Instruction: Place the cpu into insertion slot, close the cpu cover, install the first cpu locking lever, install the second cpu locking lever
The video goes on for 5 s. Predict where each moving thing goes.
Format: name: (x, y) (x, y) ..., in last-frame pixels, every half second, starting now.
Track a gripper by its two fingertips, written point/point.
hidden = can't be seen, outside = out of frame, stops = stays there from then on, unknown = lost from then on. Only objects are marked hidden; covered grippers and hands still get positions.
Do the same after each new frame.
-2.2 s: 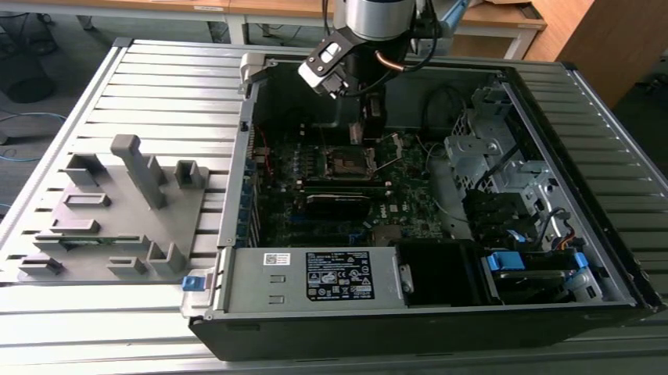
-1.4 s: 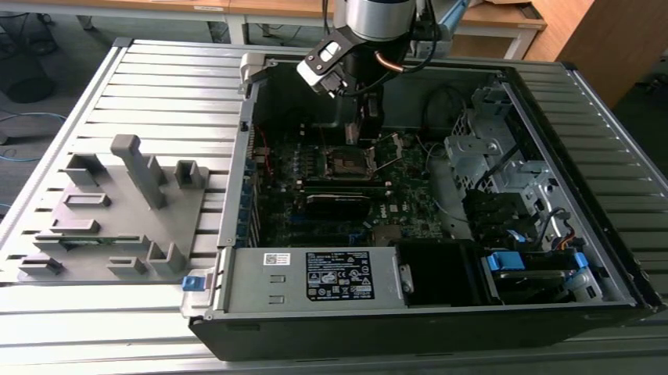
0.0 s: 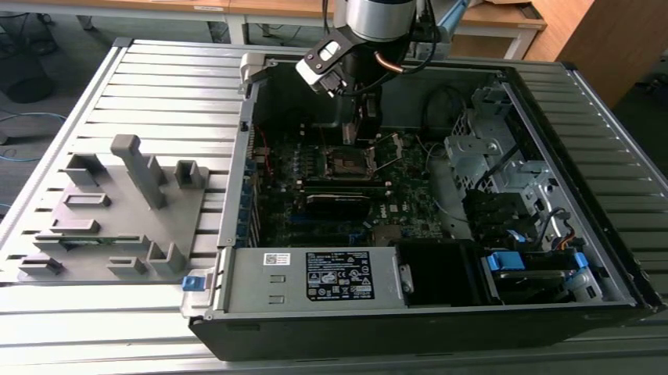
cpu chip: (360, 142) (359, 143) (358, 146) (358, 147) (358, 149) (358, 149) (358, 151) (358, 153) (357, 154) stops
gripper: (363, 147)/(361, 127) (362, 149)/(360, 129) (362, 151)/(359, 131) (362, 152)/(359, 132) (362, 154)/(359, 134) (362, 154)/(359, 134) (361, 156)/(359, 136) (362, 158)/(359, 138) (363, 160)/(359, 140) stops

